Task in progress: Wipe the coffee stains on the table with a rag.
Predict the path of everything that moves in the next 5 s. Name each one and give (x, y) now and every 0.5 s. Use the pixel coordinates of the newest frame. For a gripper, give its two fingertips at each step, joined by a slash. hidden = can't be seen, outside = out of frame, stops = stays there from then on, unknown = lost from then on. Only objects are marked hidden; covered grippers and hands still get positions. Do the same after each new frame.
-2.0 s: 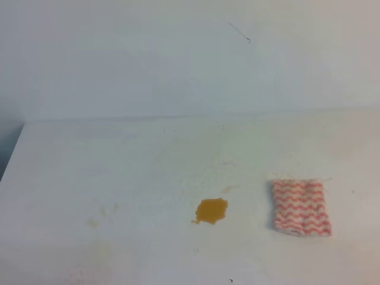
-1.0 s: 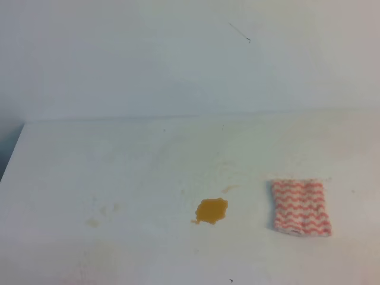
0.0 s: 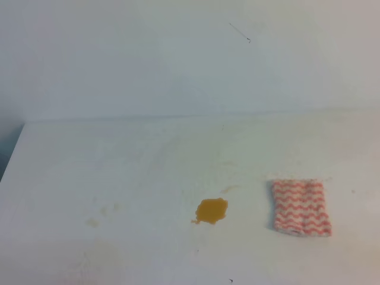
pink and white wavy-striped rag: (301, 208) (301, 208) (301, 208) (301, 208) (301, 208) (301, 208) (301, 208) (301, 208) (301, 208) (276, 195) (243, 176)
robot's right gripper: outside outside outside outside outside (339, 148)/(339, 148) (305, 170)/(317, 164) (282, 207)/(303, 192) (286, 226)/(302, 215) (283, 212)/(285, 211) (240, 182)/(242, 181)

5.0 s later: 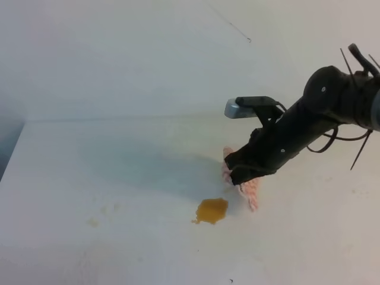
pink and white wavy-striped rag: (243, 176) (216, 207) (201, 203) (207, 193) (241, 183) (256, 188) (259, 204) stops
robot's right gripper: (240, 182)/(242, 181) (211, 212)/(212, 212) (187, 219)/(189, 219) (196, 193)/(197, 193) (235, 186)/(236, 186) (259, 186)/(262, 184) (239, 195)/(254, 188) (253, 138)/(254, 137) (321, 96)/(321, 96) outside outside

